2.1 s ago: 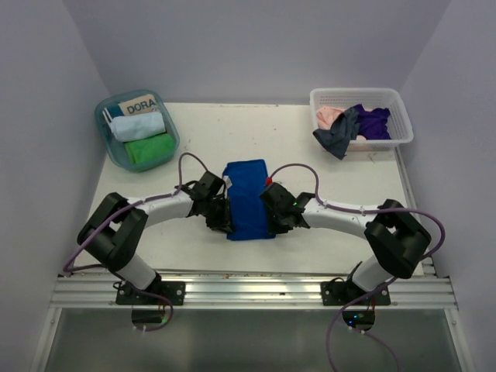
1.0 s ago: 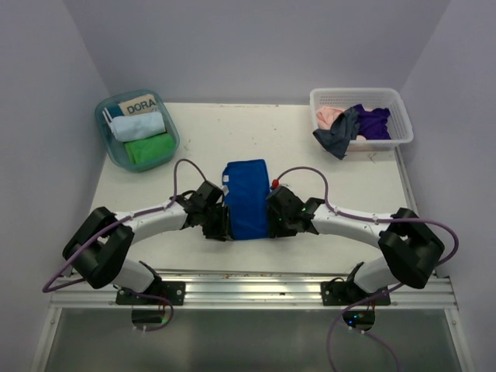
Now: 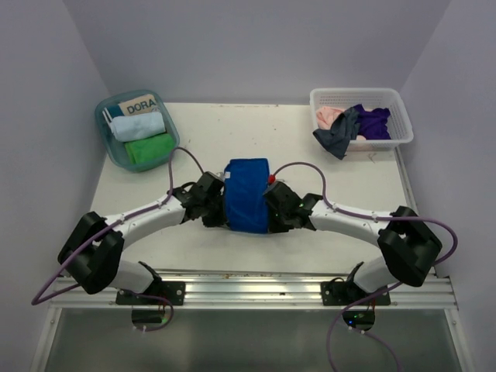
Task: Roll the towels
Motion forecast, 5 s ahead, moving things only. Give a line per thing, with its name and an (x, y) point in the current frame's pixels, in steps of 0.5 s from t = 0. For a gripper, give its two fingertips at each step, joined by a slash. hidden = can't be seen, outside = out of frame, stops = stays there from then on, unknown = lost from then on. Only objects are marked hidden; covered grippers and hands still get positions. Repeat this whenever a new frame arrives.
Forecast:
robot's left gripper: (228, 225)/(228, 225) (226, 205)/(226, 205) (226, 197)/(226, 197) (228, 192)/(228, 192) (225, 220)/(225, 220) (224, 227)/(224, 227) (229, 210)/(229, 210) (230, 222)/(230, 222) (230, 232)/(230, 232) stops
robot's right gripper: (268, 230)/(268, 230) (264, 205)/(264, 205) (263, 199)/(263, 199) (266, 200)/(266, 200) (269, 219)/(269, 219) (268, 225)/(268, 225) (273, 218)/(273, 218) (274, 227)/(280, 227) (259, 212)/(260, 211) (260, 215)/(260, 215) (268, 222)/(274, 222)

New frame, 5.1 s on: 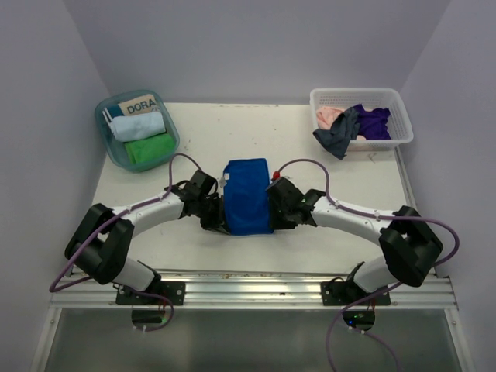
robot's left gripper: (230, 232)/(230, 232) (230, 231)/(230, 231) (232, 217)/(232, 217) (230, 206)/(230, 206) (229, 204)/(229, 204) (225, 190)/(229, 189) (237, 199)/(238, 198) stops
robot's right gripper: (269, 227)/(277, 227) (269, 229)/(270, 229) (271, 219)/(271, 219) (267, 201)/(267, 201) (268, 201)/(268, 201) (268, 200)/(268, 200) (269, 200)/(269, 200) (267, 192)/(270, 192) (259, 192)/(260, 192) (260, 194)/(260, 194) (259, 214)/(259, 214)

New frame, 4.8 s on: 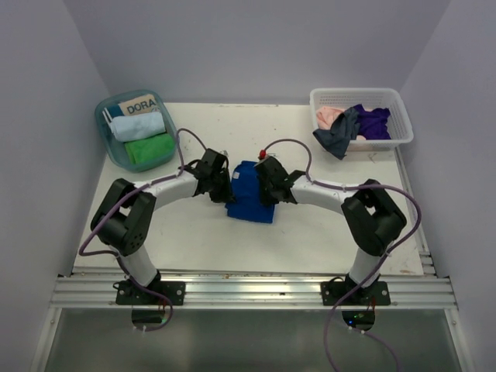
blue towel: (252, 193) (259, 208) (260, 205) (262, 205) (261, 205) (257, 207) (256, 210) stops
robot's left gripper: (234, 201)/(235, 200) (237, 198)/(238, 198) (238, 199)/(239, 199) (238, 199)/(239, 199) (231, 195)/(234, 195) (215, 189)/(231, 184) (223, 211)/(240, 206) (224, 215)/(239, 210) (220, 219)/(237, 212) (228, 217)/(241, 209) (234, 214)/(234, 214)
robot's right gripper: (263, 201)/(263, 201) (262, 212)/(263, 212) (240, 225)/(251, 215) (241, 234)/(253, 222) (246, 225)/(248, 224) (245, 228)/(245, 227) (246, 229)/(246, 229) (246, 229)/(246, 228) (245, 228)/(246, 228) (245, 228)/(246, 227) (240, 226)/(252, 217)

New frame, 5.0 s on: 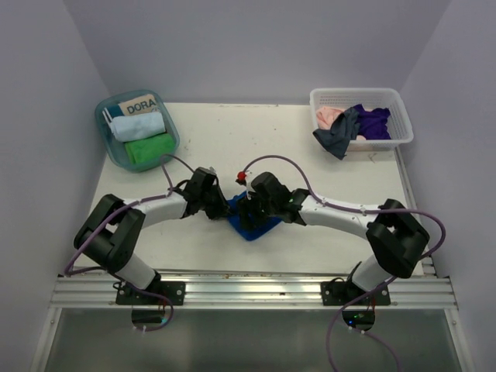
robot's left gripper: (234, 214)/(234, 214) (233, 216)/(233, 216) (231, 217)/(232, 217) (221, 212)/(229, 207) (222, 206)/(229, 201) (233, 203)/(238, 199) (242, 206)/(247, 203) (246, 208)/(250, 206) stops
robot's right gripper: (240, 226)/(252, 217) (232, 233)/(245, 218) (241, 228)/(242, 227) (242, 224)/(243, 223) (243, 225)/(243, 225) (243, 224)/(244, 224) (245, 224)/(245, 223) (251, 221)/(262, 218) (247, 213)/(248, 213) (249, 225)/(258, 219) (244, 232)/(257, 222)

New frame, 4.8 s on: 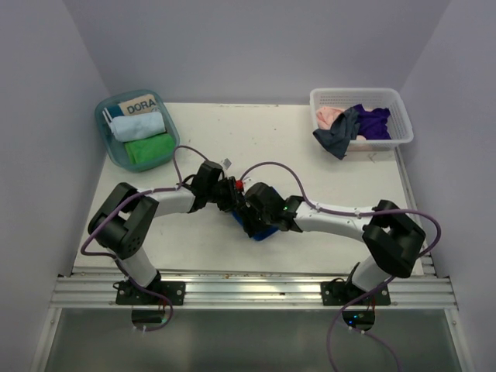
blue towel: (260, 213) (260, 212) (258, 212) (259, 213) (256, 219) (256, 220) (255, 221) (254, 218) (251, 217) (239, 217) (228, 222)
robot's left gripper: (246, 208)/(250, 206) (245, 208)/(250, 206) (229, 203)/(241, 197) (222, 210)/(239, 200) (229, 216)/(244, 208) (238, 211)/(241, 210) (236, 213)/(239, 211) (236, 213)/(239, 211) (232, 213)/(239, 209) (208, 197)/(223, 186) (203, 203)/(221, 193)
robot's right gripper: (245, 230)/(258, 220) (247, 228)/(256, 222) (249, 224)/(251, 223) (248, 224)/(250, 223) (247, 227)/(248, 227) (245, 226)/(252, 225) (240, 225)/(253, 216) (244, 232)/(254, 221) (246, 227)/(249, 225) (233, 222)/(236, 221) (221, 226)/(223, 226)

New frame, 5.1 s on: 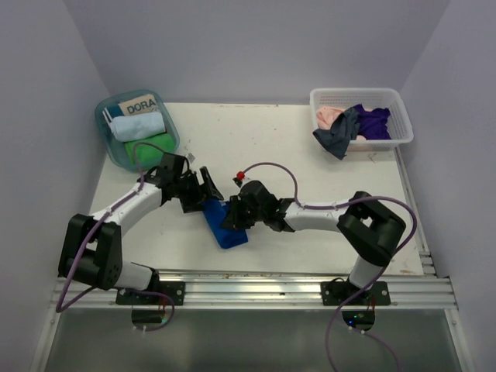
blue towel: (226, 223) (226, 224) (229, 223) (231, 222) (232, 222) (235, 221) stops
robot's left gripper: (205, 208)/(222, 198) (205, 212)/(224, 204) (217, 214)/(224, 212) (218, 214)/(224, 212) (219, 214)/(224, 212) (221, 213)/(227, 212) stops
robot's right gripper: (222, 226)/(225, 226) (224, 226)/(226, 227) (226, 223)/(241, 222) (242, 216)/(253, 216) (246, 220)/(246, 220) (246, 213)/(246, 213) (246, 210)/(257, 207) (221, 224)/(236, 212) (226, 234)/(238, 220) (222, 233)/(237, 217) (224, 239)/(237, 222)

